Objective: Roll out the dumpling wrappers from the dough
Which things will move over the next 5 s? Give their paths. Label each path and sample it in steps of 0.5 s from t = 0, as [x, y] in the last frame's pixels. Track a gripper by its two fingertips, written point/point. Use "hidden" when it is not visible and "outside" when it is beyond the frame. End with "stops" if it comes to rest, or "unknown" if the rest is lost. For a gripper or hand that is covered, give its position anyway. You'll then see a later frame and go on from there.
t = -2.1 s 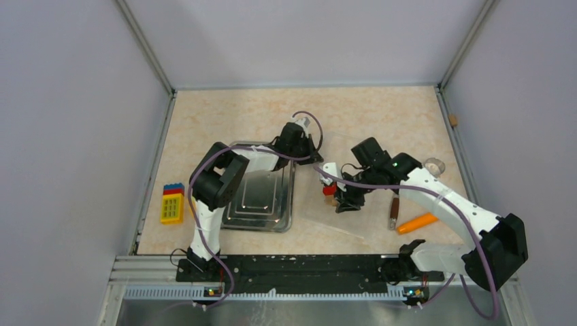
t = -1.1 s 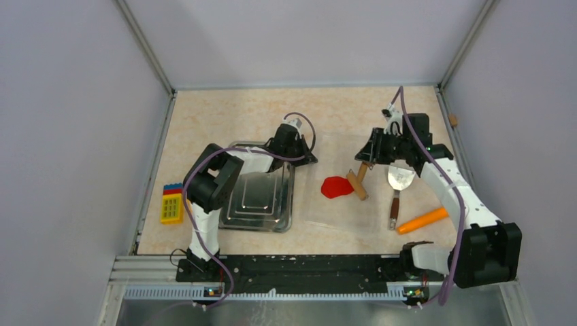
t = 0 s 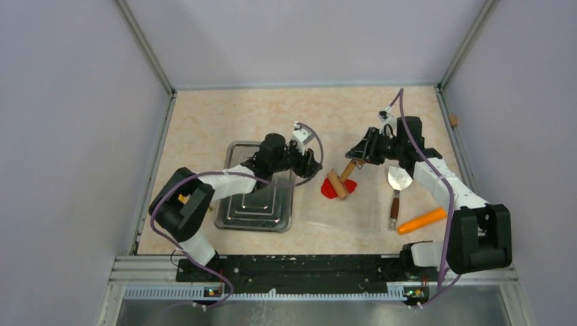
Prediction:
robot's left gripper: [316, 160]/[322, 167] [351, 165]/[354, 175] [352, 173]/[353, 173] [352, 174]/[353, 176] [353, 174]/[353, 177] [351, 171]/[352, 179] [319, 136]/[325, 140] [308, 160]/[313, 160] [312, 164]/[312, 164] stops
robot's right gripper: [348, 154]/[353, 156] [352, 155]/[357, 156] [358, 160]/[363, 161] [359, 165]/[366, 166] [354, 168]/[362, 169] [355, 169]/[360, 170] [355, 161]/[360, 162] [354, 162]/[359, 164] [352, 169]/[356, 171] [346, 169]/[350, 172] [340, 172]/[345, 174]

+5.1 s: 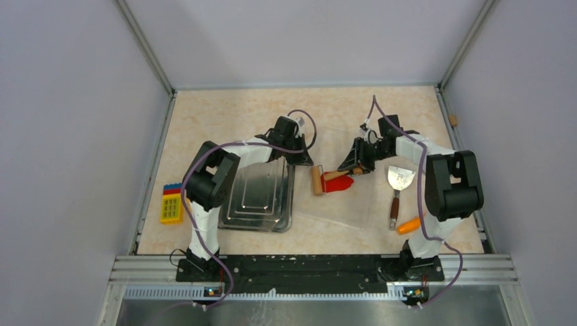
wooden dough roller: [334, 176] [336, 176] [329, 167] hidden hidden hidden hidden hidden hidden [339, 191] [346, 182]
robot's right gripper: [340, 172]/[345, 174] [341, 169]/[345, 170] [338, 161]/[341, 155] [338, 179]/[337, 171] [341, 183]/[340, 176] [340, 170]/[339, 163] [352, 162]/[352, 154] [346, 167]/[345, 160] [345, 183]/[343, 176] [347, 192]/[345, 185] [353, 167]/[356, 161]

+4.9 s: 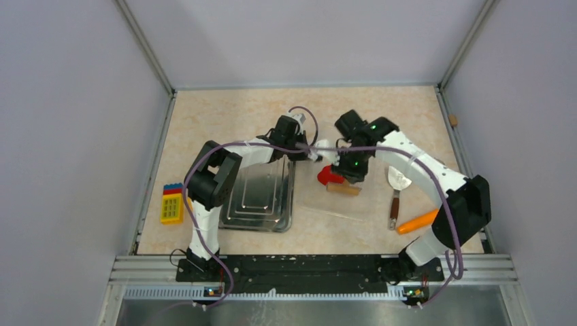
wooden dough roller: [344, 187] [352, 166] [349, 168] [346, 169] [339, 169] [331, 173] [337, 164] [346, 165] [356, 168] [363, 170] [364, 168]
robot's right gripper: [352, 181]/[353, 174] [355, 165]/[360, 164] [355, 164]/[360, 165] [353, 164]/[358, 165] [346, 165]/[351, 167] [336, 169]/[342, 171] [341, 158]/[346, 157] [352, 164]/[357, 165] [362, 166]/[368, 168] [374, 167]/[382, 170] [382, 168]/[392, 171]

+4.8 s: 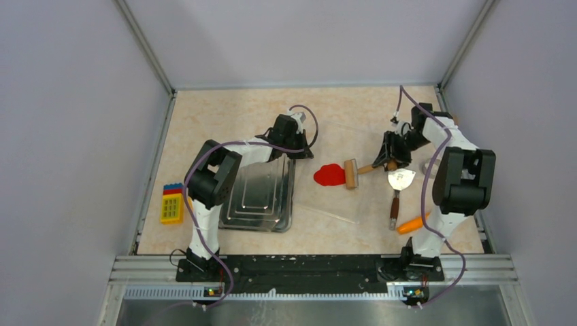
wooden dough roller: [365, 170] [362, 165] [349, 172] hidden hidden hidden [334, 190] [345, 177] [345, 173] [342, 174] [337, 177]
robot's right gripper: [378, 168]/[386, 171] [385, 164]/[394, 166] [340, 161]/[342, 153] [341, 164]/[340, 155] [340, 180]/[338, 172] [339, 192]/[337, 184] [339, 189]/[337, 180] [352, 162]/[356, 159] [353, 160]/[357, 159] [351, 160]/[356, 161] [345, 163]/[350, 164]

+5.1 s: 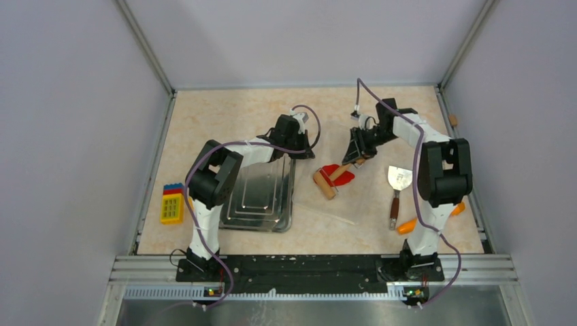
wooden dough roller: [335, 177] [337, 174] [354, 155] [356, 159] [346, 163] [337, 163] [338, 163] [345, 162] [345, 171] [338, 176] [332, 178]
robot's right gripper: [344, 164]/[348, 164] [335, 165]/[340, 165] [368, 139]/[374, 140] [363, 148]/[368, 152] [358, 155]/[363, 158] [348, 156]/[353, 159] [343, 154]/[349, 156] [353, 148]/[358, 150] [359, 162]/[364, 164] [352, 165]/[358, 166] [341, 168]/[347, 169]

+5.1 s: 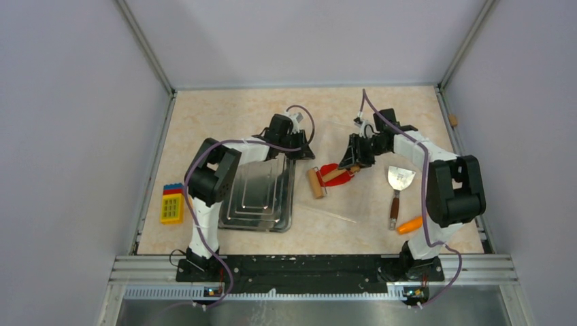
wooden dough roller: [331, 178] [332, 178] [335, 177] [339, 176] [344, 176] [348, 170] [373, 152] [412, 133] [428, 129] [426, 133] [426, 135]
red dough: [334, 175] [334, 175] [336, 175] [339, 174] [346, 174] stops
clear plastic sheet: [338, 171] [338, 171] [339, 171] [343, 170] [348, 169] stops
robot's left gripper: [311, 157]/[314, 157] [319, 163]/[321, 171] [336, 182]/[336, 187] [340, 171]/[340, 180] [351, 172]/[351, 172] [350, 168]/[349, 172] [317, 148]/[321, 156] [312, 157]/[318, 161] [312, 161]/[316, 163] [314, 153]/[320, 155] [324, 160]/[325, 160]
robot's right gripper: [341, 168]/[347, 169] [341, 167]/[347, 169] [344, 167]/[349, 169] [348, 169]/[353, 171] [355, 168]/[360, 170] [356, 161]/[361, 164] [378, 137]/[383, 140] [422, 117]/[430, 117] [432, 129]/[441, 127] [434, 131]/[442, 128] [413, 126]/[420, 121]

